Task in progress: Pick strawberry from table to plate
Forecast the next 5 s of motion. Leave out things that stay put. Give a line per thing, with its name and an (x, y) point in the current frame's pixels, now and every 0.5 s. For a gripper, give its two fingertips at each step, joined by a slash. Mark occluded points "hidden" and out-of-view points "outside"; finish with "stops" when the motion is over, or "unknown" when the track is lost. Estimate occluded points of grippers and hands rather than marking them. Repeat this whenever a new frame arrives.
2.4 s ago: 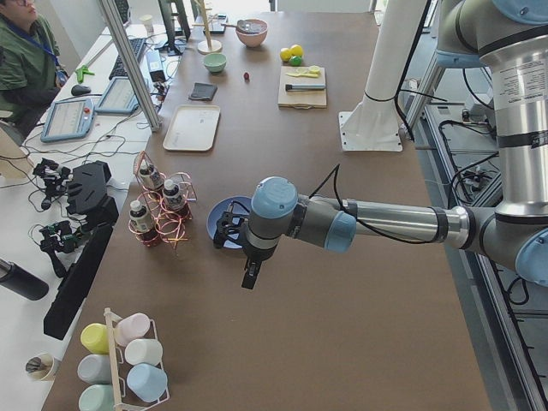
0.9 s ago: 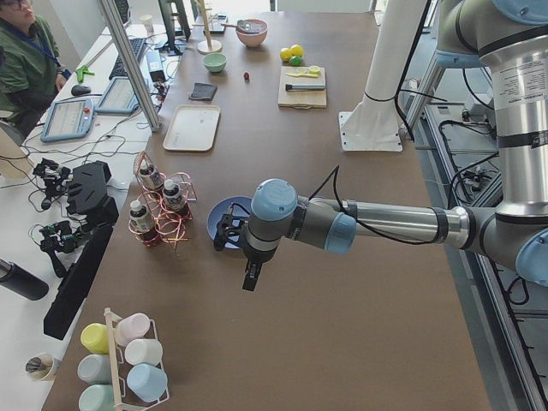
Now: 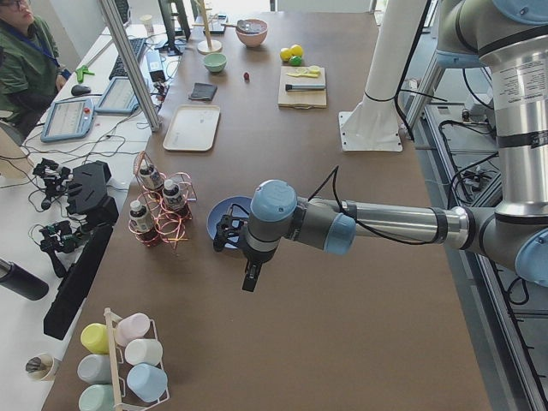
robot's left gripper: (248, 286)/(255, 256) (248, 286)/(255, 257) (247, 287)/(255, 258) (247, 288)/(255, 259) (247, 288)/(255, 259) (247, 289)/(255, 259) (247, 291)/(255, 261) (236, 285)/(246, 256) (227, 286)/(237, 257) (216, 279)/(227, 251) (212, 263)/(222, 236)
robot's right gripper: (276, 9)/(275, 4) (275, 9)/(275, 4) (275, 9)/(275, 4) (274, 9)/(274, 4) (274, 8)/(274, 4) (274, 8)/(274, 4) (274, 8)/(273, 3) (270, 8)/(269, 3) (261, 13)/(260, 8) (254, 23)/(253, 17) (250, 33)/(250, 27)

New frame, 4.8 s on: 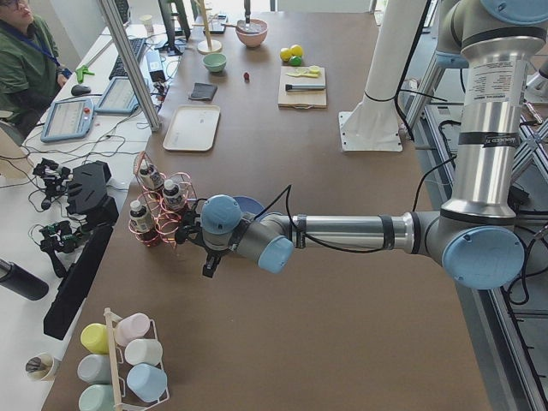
blue plate: (237, 222) (237, 222) (237, 222) (239, 221) (242, 218) (244, 210) (244, 174) (245, 138) (256, 129) (267, 124) (279, 118)
robot's left gripper: (212, 268)/(223, 241) (216, 257)/(224, 232) (226, 254)/(232, 230) (229, 255)/(234, 233) (232, 250)/(235, 239) (236, 240)/(236, 239) (225, 201)/(225, 201) (239, 164)/(239, 163) (255, 140)/(255, 139) (272, 133)/(272, 132) (281, 135)/(281, 134)
robot's right gripper: (252, 28)/(251, 23) (248, 42)/(248, 35) (246, 47)/(248, 41) (246, 52)/(248, 45) (247, 53)/(248, 46) (247, 53)/(248, 47) (246, 54)/(247, 48) (246, 58)/(248, 50) (248, 66)/(249, 58) (248, 72)/(248, 64) (247, 76)/(247, 68)

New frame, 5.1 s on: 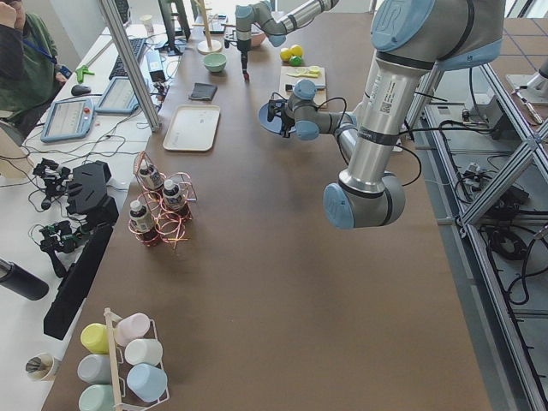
red strawberry: (247, 76) (247, 76) (247, 76) (247, 76) (247, 76) (246, 79) (243, 84) (249, 96) (262, 110) (270, 117) (278, 124)
robot's left gripper: (281, 136)/(281, 135) (282, 136)/(282, 136) (281, 137)/(281, 136) (280, 139)/(281, 138) (281, 146)/(282, 131) (278, 146)/(280, 129) (261, 154)/(265, 137) (242, 176)/(249, 160) (228, 210)/(237, 193) (229, 245)/(237, 225) (235, 255)/(241, 232)
robot's right gripper: (247, 77)/(247, 69) (246, 80)/(246, 71) (247, 81)/(247, 73) (248, 82)/(248, 76) (248, 82)/(248, 79) (245, 82)/(245, 79) (240, 86)/(240, 83) (249, 100)/(249, 97) (266, 119)/(265, 116) (280, 132)/(279, 128) (282, 134)/(281, 130)

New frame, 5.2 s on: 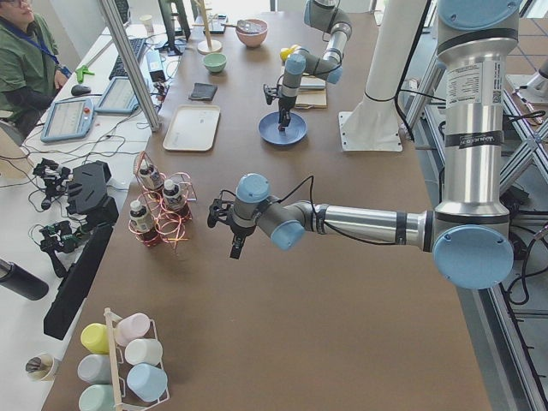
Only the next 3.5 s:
robot's left gripper: (234, 255)/(241, 232) (232, 257)/(239, 234) (223, 283)/(235, 258) (221, 309)/(235, 281) (224, 312)/(238, 283) (223, 310)/(237, 281) (222, 307)/(236, 278) (224, 293)/(236, 264)
robot's right gripper: (282, 134)/(281, 129) (282, 128)/(280, 117) (271, 94)/(270, 84) (261, 59)/(258, 50) (262, 28)/(261, 20) (266, 11)/(265, 5) (270, 4)/outside (272, 4)/outside

